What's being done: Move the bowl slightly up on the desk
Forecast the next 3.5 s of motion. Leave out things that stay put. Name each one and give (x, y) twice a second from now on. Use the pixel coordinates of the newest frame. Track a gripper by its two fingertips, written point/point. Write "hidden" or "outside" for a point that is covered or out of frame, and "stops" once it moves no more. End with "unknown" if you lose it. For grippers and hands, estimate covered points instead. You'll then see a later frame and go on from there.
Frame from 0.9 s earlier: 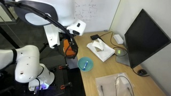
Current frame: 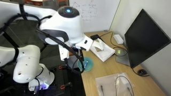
teal bowl: (85, 64) (85, 64) (85, 64) (86, 64) (87, 64) (94, 65) (100, 65) (105, 65)
gripper: (82, 60)/(79, 50) (83, 71)/(82, 62) (80, 75)/(80, 67) (82, 73)/(82, 69) (84, 71)/(84, 70) (93, 73)/(94, 73) (101, 73)/(101, 73) (106, 72)/(106, 71)

